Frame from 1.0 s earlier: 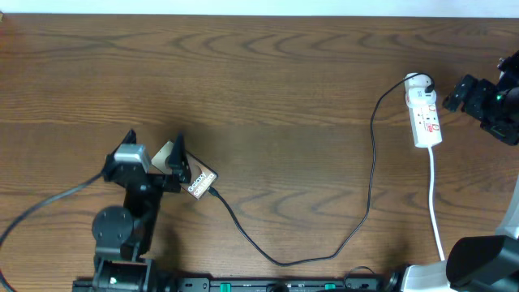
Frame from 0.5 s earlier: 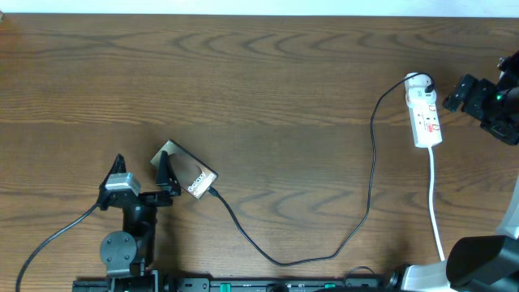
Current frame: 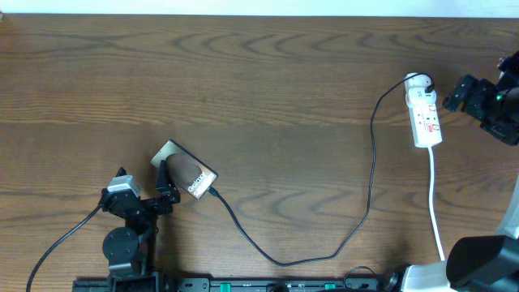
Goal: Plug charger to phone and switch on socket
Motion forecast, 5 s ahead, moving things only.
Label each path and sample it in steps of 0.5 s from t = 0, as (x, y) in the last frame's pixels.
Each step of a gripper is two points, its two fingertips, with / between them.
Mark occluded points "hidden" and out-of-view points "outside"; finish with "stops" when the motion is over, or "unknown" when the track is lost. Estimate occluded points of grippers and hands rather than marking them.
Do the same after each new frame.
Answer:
robot's right gripper: (446, 103)/(487, 127) (446, 103)/(487, 127) (446, 103)/(487, 127) (446, 103)/(487, 127) (447, 103)/(488, 126) (457, 73)/(509, 92) (404, 102)/(455, 104) (381, 149)/(425, 147) (372, 167)/(416, 164) (375, 167)/(421, 164) (375, 167)/(421, 164)

